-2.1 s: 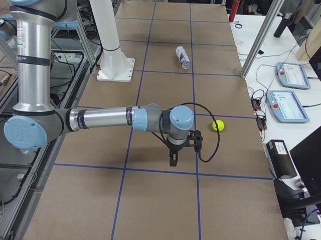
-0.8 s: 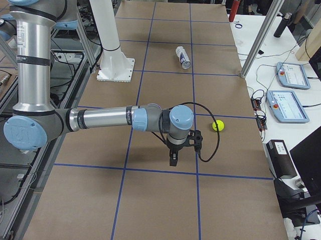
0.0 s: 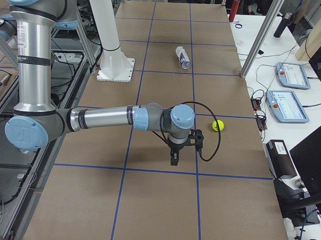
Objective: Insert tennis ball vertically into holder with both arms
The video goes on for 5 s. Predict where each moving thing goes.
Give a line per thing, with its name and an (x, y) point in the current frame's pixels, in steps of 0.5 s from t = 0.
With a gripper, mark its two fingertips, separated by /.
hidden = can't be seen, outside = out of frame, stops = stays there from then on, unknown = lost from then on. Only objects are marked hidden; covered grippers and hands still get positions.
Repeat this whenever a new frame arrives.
robot's left gripper: (196, 0)/(191, 4) (193, 19)/(185, 22) (189, 36)/(179, 39) (188, 48)/(178, 51) (190, 56)/(180, 59) (191, 58)/(181, 61) (191, 59)/(180, 62) (191, 61)/(180, 64) (191, 62)/(181, 64) stops

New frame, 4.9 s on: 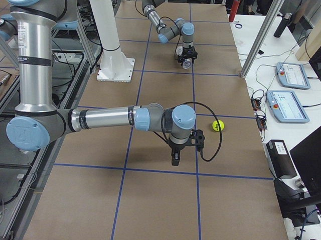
clear tennis ball can: (184, 58) (183, 58) (183, 58) (184, 56) (187, 54) (190, 52) (190, 50) (188, 50) (186, 49) (185, 51) (184, 53)
robot's left gripper: (192, 64)/(182, 66) (191, 64)/(181, 66) (190, 65)/(180, 67) (189, 65)/(180, 68) (189, 66)/(181, 67) (195, 58)/(186, 61) (201, 52)/(193, 55) (200, 45)/(192, 47) (196, 40)/(187, 41) (189, 41)/(181, 42) (191, 41)/(183, 44)

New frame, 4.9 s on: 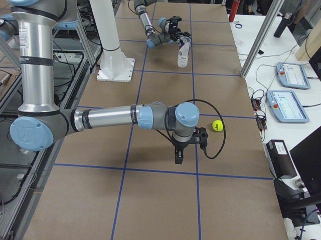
robot's left gripper: (190, 40)/(182, 42) (192, 44)/(184, 47) (192, 46)/(184, 49) (191, 47)/(184, 49) (191, 47)/(183, 50) (191, 46)/(183, 49) (191, 46)/(182, 49) (191, 45)/(182, 49) (191, 41)/(181, 44) (187, 33)/(179, 36) (181, 38)/(173, 40)
robot's right gripper: (177, 143)/(177, 161) (177, 143)/(177, 161) (177, 144)/(177, 161) (178, 144)/(178, 162) (178, 144)/(178, 162) (178, 145)/(178, 162) (177, 146)/(177, 163) (177, 146)/(177, 163) (178, 145)/(178, 163) (178, 141)/(179, 158) (184, 133)/(186, 149)

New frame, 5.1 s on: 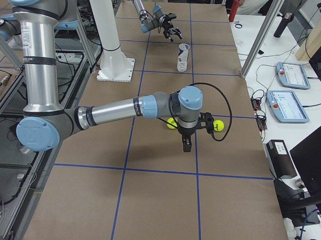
yellow tennis ball: (172, 123) (172, 123) (172, 123) (172, 123) (172, 123) (172, 123) (173, 122) (175, 120) (177, 114) (181, 105) (185, 96)
robot's left gripper: (180, 41)/(172, 44) (180, 50)/(172, 53) (180, 51)/(172, 54) (181, 51)/(173, 54) (182, 50)/(174, 53) (182, 50)/(174, 53) (182, 50)/(174, 53) (182, 50)/(174, 54) (182, 50)/(174, 54) (182, 53)/(174, 57) (185, 56)/(177, 59)
robot's right gripper: (183, 133)/(185, 150) (183, 126)/(183, 142) (183, 115)/(182, 129) (177, 112)/(178, 124) (173, 114)/(174, 126) (170, 118)/(171, 129) (170, 118)/(172, 129) (171, 119)/(173, 128) (177, 112)/(178, 120) (182, 100)/(184, 108) (185, 90)/(187, 98)

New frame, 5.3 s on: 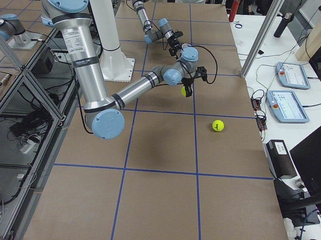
yellow tennis ball: (187, 91) (187, 89) (187, 87) (187, 82) (187, 75) (186, 67) (186, 59) (185, 54) (185, 48) (186, 42) (187, 40)
robot's left gripper: (186, 56)/(178, 60) (185, 59)/(177, 63) (183, 60)/(175, 63) (184, 61)/(176, 65) (184, 62)/(177, 66) stops
robot's right gripper: (185, 88)/(188, 96) (186, 86)/(188, 94) (185, 84)/(188, 93) (185, 80)/(188, 89) (186, 73)/(189, 81) (185, 64)/(188, 72) (184, 57)/(187, 65) (184, 50)/(186, 59) (182, 44)/(184, 52) (183, 37)/(184, 46) (188, 36)/(189, 43)

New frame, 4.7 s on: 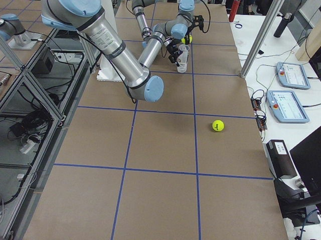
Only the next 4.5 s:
yellow tennis ball: (187, 40) (187, 40) (187, 40) (186, 42) (185, 44) (185, 45) stops

